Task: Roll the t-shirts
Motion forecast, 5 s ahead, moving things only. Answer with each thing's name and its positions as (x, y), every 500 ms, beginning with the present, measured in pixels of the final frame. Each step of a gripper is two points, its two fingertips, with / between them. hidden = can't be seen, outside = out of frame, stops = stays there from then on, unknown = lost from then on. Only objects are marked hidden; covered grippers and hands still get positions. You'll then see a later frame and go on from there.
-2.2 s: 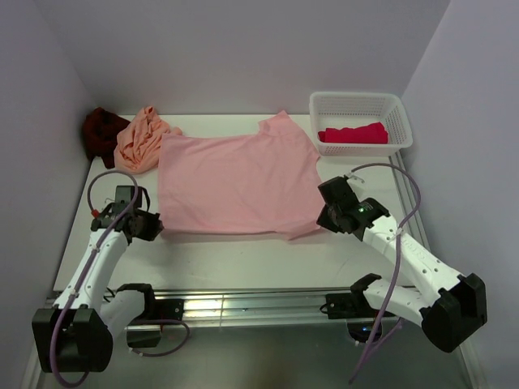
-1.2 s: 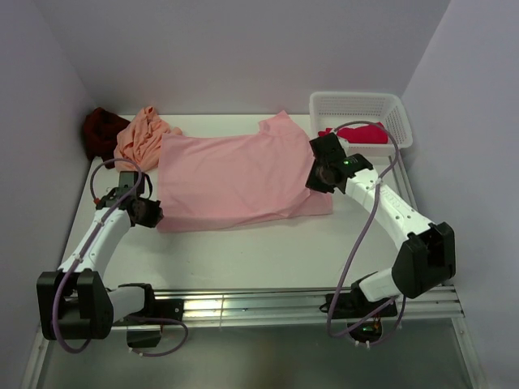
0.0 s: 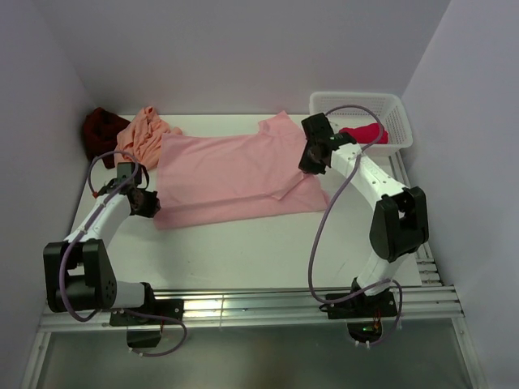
robot's left gripper: (158, 208)/(158, 208) (160, 205)/(160, 205) (159, 202)/(162, 193) (149, 206)/(154, 195) (156, 230)/(161, 220) (158, 230)/(162, 221) (159, 229)/(162, 220) (163, 229)/(166, 220) (166, 223)/(166, 223) (162, 219)/(162, 219) (162, 233)/(162, 233)
robot's right gripper: (306, 171)/(306, 171) (304, 170)/(304, 170) (297, 159)/(308, 165) (315, 189)/(324, 194) (318, 204)/(325, 210) (319, 203)/(325, 209) (326, 206)/(326, 206) (326, 206)/(326, 206) (327, 207)/(327, 207) (328, 193)/(328, 193) (332, 212)/(332, 212)

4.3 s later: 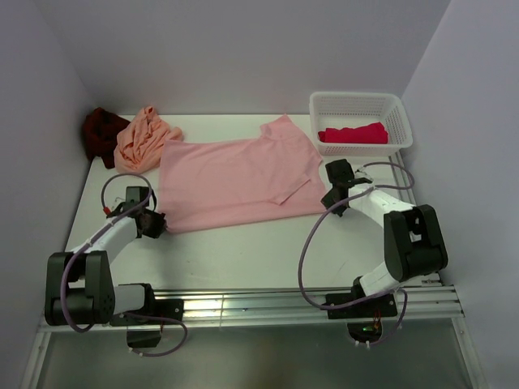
pink t-shirt: (243, 179) (244, 178) (249, 193) (255, 199) stops
robot's left gripper: (164, 227)/(164, 227) (155, 209)/(155, 209) (164, 238)/(164, 238) (167, 245)/(171, 238) (159, 242)/(171, 224) (163, 235)/(175, 219) (162, 226)/(175, 211) (165, 215)/(178, 201) (162, 171)/(176, 158) (168, 168)/(179, 158) (172, 167)/(181, 159)
robot's right gripper: (329, 208)/(329, 208) (333, 184)/(333, 184) (336, 226)/(336, 226) (345, 238)/(347, 241) (338, 231)/(338, 231) (310, 226)/(310, 226) (287, 214)/(287, 214) (275, 201)/(275, 201) (280, 155)/(285, 157) (285, 149)/(291, 150) (280, 147)/(289, 149)

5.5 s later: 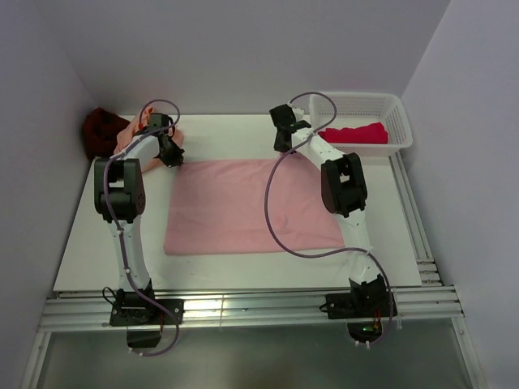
pink t-shirt: (257, 203) (255, 207) (253, 212) stops
robot's left gripper: (182, 164)/(182, 164) (174, 176)/(174, 176) (169, 184)/(169, 184) (168, 185)/(168, 185) (171, 185)/(171, 185) (173, 185)/(173, 185) (174, 185)/(174, 185) (171, 180)/(171, 180) (165, 187)/(165, 187) (163, 184)/(163, 184) (161, 180)/(161, 180)
robot's right gripper: (282, 150)/(286, 151) (274, 163)/(274, 163) (268, 153)/(277, 154) (277, 140)/(287, 143) (279, 152)/(289, 154) (287, 155)/(289, 155) (288, 152)/(288, 152) (293, 142)/(293, 142) (296, 154)/(296, 154) (299, 156)/(299, 156) (299, 156)/(299, 156)

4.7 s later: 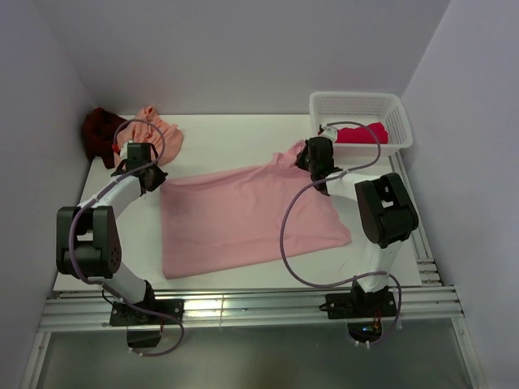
pink t-shirt: (252, 216) (252, 216) (252, 219) (252, 222) (253, 224) stops
robot's left gripper: (161, 180)/(161, 180) (160, 181)/(160, 181) (161, 189)/(161, 189) (161, 189)/(161, 189) (160, 195)/(160, 195) (161, 198)/(161, 198) (163, 203)/(163, 203) (160, 212)/(168, 204) (160, 209)/(168, 201) (167, 213)/(167, 213) (165, 216)/(165, 216)
robot's right gripper: (299, 155)/(299, 155) (300, 159)/(300, 159) (303, 161)/(303, 161) (305, 166)/(305, 166) (305, 179)/(305, 179) (307, 182)/(307, 182) (308, 189)/(308, 189) (308, 199)/(316, 203) (311, 193)/(323, 199) (302, 189)/(312, 191) (304, 209)/(309, 210)

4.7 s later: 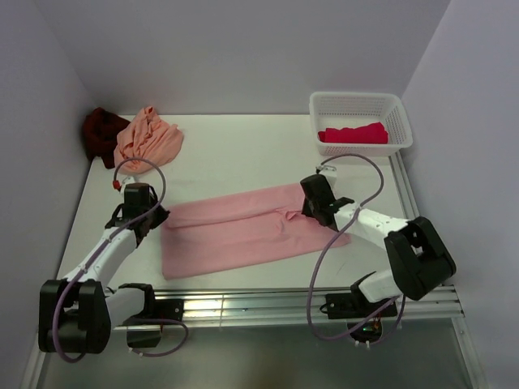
pink t-shirt: (253, 228) (253, 228) (253, 228) (253, 228) (253, 228) (253, 228) (253, 228) (253, 228) (252, 224) (241, 211) (240, 210)
robot's left gripper: (166, 213)/(166, 213) (165, 223)/(165, 223) (163, 219)/(163, 219) (159, 214)/(168, 206) (169, 218)/(169, 218) (166, 224)/(166, 224) (154, 225)/(166, 213) (169, 207)/(179, 201) (175, 206)/(175, 206) (182, 225)/(182, 225) (207, 245)/(207, 245)
robot's right gripper: (306, 206)/(312, 207) (302, 209)/(307, 210) (287, 214)/(292, 215) (287, 211)/(294, 213) (291, 212)/(298, 214) (293, 219)/(299, 221) (306, 229)/(310, 232) (316, 247)/(316, 247) (314, 240)/(314, 240) (290, 198)/(290, 198) (266, 156)/(269, 158)

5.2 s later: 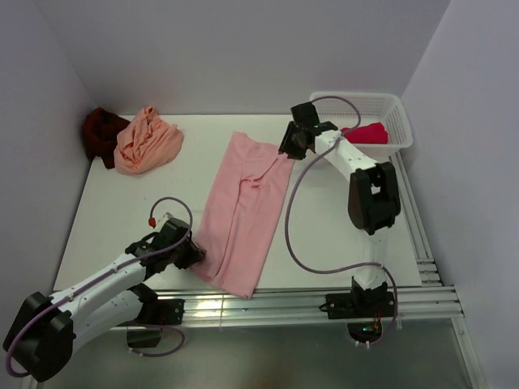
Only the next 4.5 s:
pink t-shirt: (242, 213) (242, 213) (242, 213) (242, 208) (244, 197) (246, 192) stops
robot's left gripper: (199, 257)/(203, 254) (194, 253)/(198, 250) (193, 251)/(197, 249) (193, 254)/(195, 253) (198, 246)/(203, 244) (198, 244)/(207, 238) (199, 251)/(207, 246) (198, 252)/(209, 246) (203, 247)/(210, 244) (206, 254)/(210, 252)
robot's right gripper: (279, 153)/(287, 157) (284, 196)/(293, 199) (278, 197)/(286, 201) (279, 191)/(279, 191) (277, 164)/(284, 168) (283, 192)/(297, 197) (282, 242)/(296, 245) (271, 258)/(285, 261) (273, 259)/(280, 260) (279, 259)/(279, 259)

